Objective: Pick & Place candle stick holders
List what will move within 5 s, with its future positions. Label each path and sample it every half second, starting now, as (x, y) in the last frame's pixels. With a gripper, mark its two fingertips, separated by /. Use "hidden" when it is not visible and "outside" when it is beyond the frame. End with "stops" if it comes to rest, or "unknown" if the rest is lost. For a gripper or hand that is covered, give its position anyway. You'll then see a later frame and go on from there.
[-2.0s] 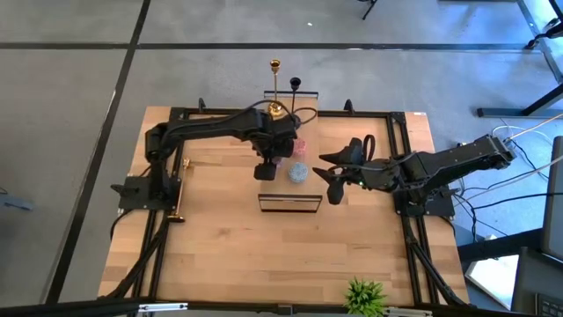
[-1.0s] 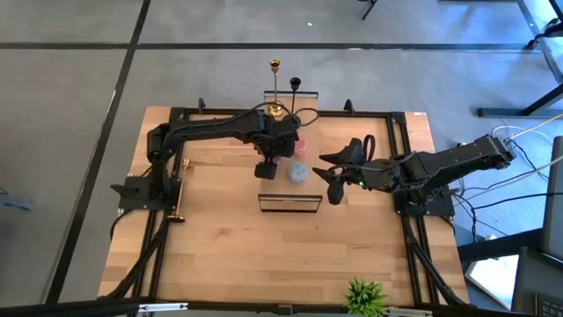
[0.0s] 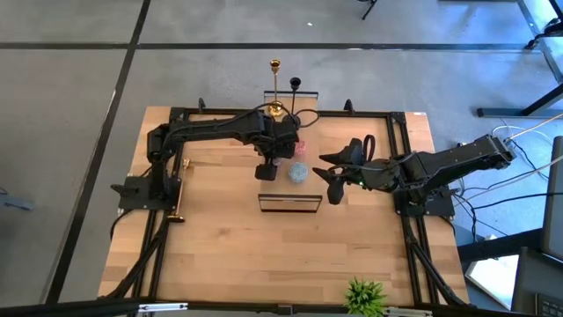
robot's left gripper: (277, 150)/(274, 169) (277, 149)/(274, 168) (277, 150)/(274, 169) (277, 147)/(274, 167) (277, 147)/(274, 166) (275, 143)/(272, 163) (266, 137)/(266, 158) (236, 128)/(246, 145) (196, 153)/(210, 166) (179, 169)/(197, 176) (179, 171)/(197, 178)

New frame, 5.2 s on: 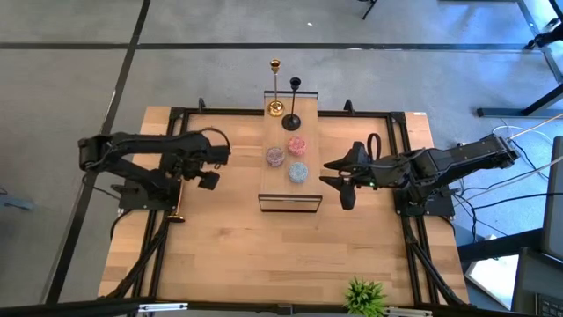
gold candlestick holder: (180, 194) (180, 194) (180, 194) (180, 194) (181, 194) (185, 193) (198, 182) (233, 156) (268, 166) (294, 175) (305, 176)
robot's left gripper: (180, 179)/(198, 186) (187, 180)/(200, 184) (186, 175)/(196, 180) (180, 178)/(190, 182) (182, 179)/(192, 182) (188, 183)/(191, 184) (200, 172)/(200, 172) (233, 134)/(233, 134) (273, 148)/(273, 149) (304, 156)/(304, 156) (308, 155)/(308, 155)
robot's right gripper: (320, 178)/(324, 166) (320, 179)/(324, 167) (320, 181)/(324, 169) (323, 181)/(327, 169) (323, 180)/(327, 168) (323, 179)/(327, 167) (323, 182)/(327, 170) (317, 185)/(317, 173) (312, 180)/(308, 170) (309, 181)/(304, 172) (309, 183)/(305, 174)

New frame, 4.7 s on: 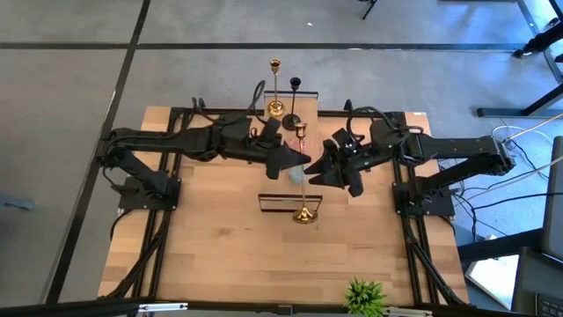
gold candlestick holder: (304, 177) (305, 175) (306, 175) (305, 177) (317, 158) (329, 151) (332, 149) (337, 132) (337, 108) (326, 88) (317, 83)
robot's left gripper: (310, 159)/(310, 160) (311, 158)/(311, 158) (312, 157)/(312, 157) (312, 155)/(312, 156) (267, 135)/(272, 141) (230, 109)/(241, 115) (222, 73)/(235, 76) (234, 49)/(245, 49) (234, 43)/(245, 43) (229, 36)/(240, 35) (234, 36)/(245, 36)
robot's right gripper: (309, 181)/(304, 172) (308, 180)/(304, 172) (303, 179)/(299, 172) (300, 175)/(300, 174) (307, 161)/(307, 160) (326, 148)/(327, 147) (320, 157)/(320, 157) (338, 131)/(338, 131) (333, 105)/(333, 104) (323, 82)/(323, 81) (311, 80)/(311, 79)

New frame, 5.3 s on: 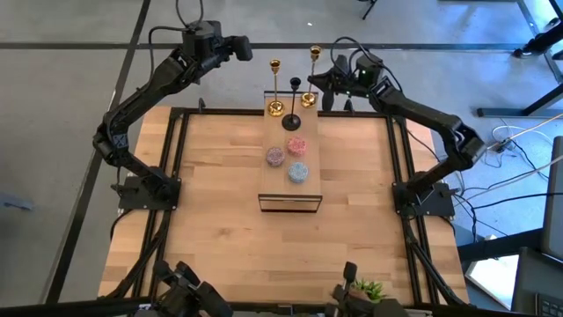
gold candlestick holder: (311, 80) (304, 84) (306, 85) (306, 85) (305, 87) stops
robot's right gripper: (309, 78)/(309, 77) (301, 82)/(302, 81) (303, 83)/(303, 82) (303, 82)/(303, 82) (303, 84)/(304, 84) (302, 86)/(302, 85) (302, 86)/(303, 85) (302, 88)/(303, 86) (302, 90)/(303, 88) stops

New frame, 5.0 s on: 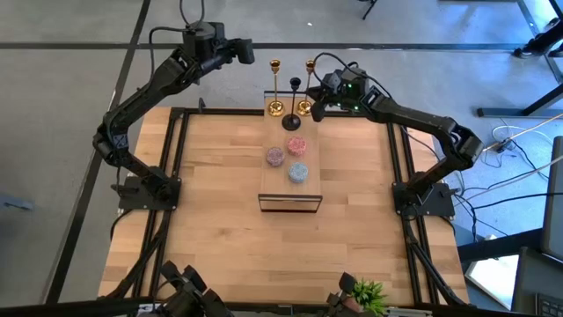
robot's left gripper: (241, 39)/(251, 40) (241, 40)/(252, 40) (242, 40)/(252, 40) (242, 40)/(252, 40) (242, 40)/(252, 40) (242, 40)/(252, 40) (242, 39)/(252, 40) (241, 41)/(252, 43) (242, 57)/(251, 60) (251, 74)/(254, 76) (255, 96)/(255, 96)
robot's right gripper: (305, 92)/(307, 90) (305, 93)/(307, 91) (306, 94)/(307, 92) (305, 95)/(306, 94) (305, 97)/(306, 95) (307, 96)/(307, 95) (312, 94)/(313, 93) (316, 101)/(317, 100) (327, 104)/(327, 103) (332, 114)/(332, 114) (326, 131)/(327, 131)

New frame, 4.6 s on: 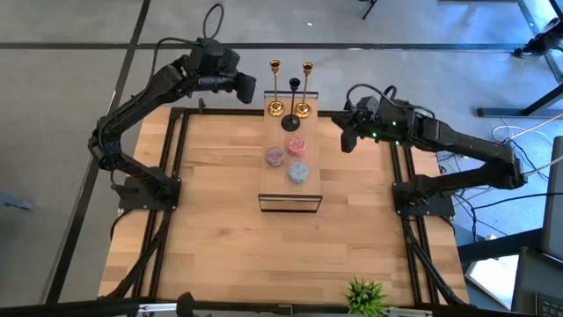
robot's left gripper: (254, 79)/(255, 80) (255, 97)/(255, 97) (241, 99)/(241, 99) (229, 91)/(229, 91) (226, 93)/(226, 93) stops
robot's right gripper: (332, 118)/(332, 117) (323, 130)/(323, 130) (317, 111)/(317, 111) (306, 114)/(306, 114) (300, 112)/(300, 112) (303, 107)/(303, 107) (300, 106)/(300, 106) (303, 102)/(303, 102) stops

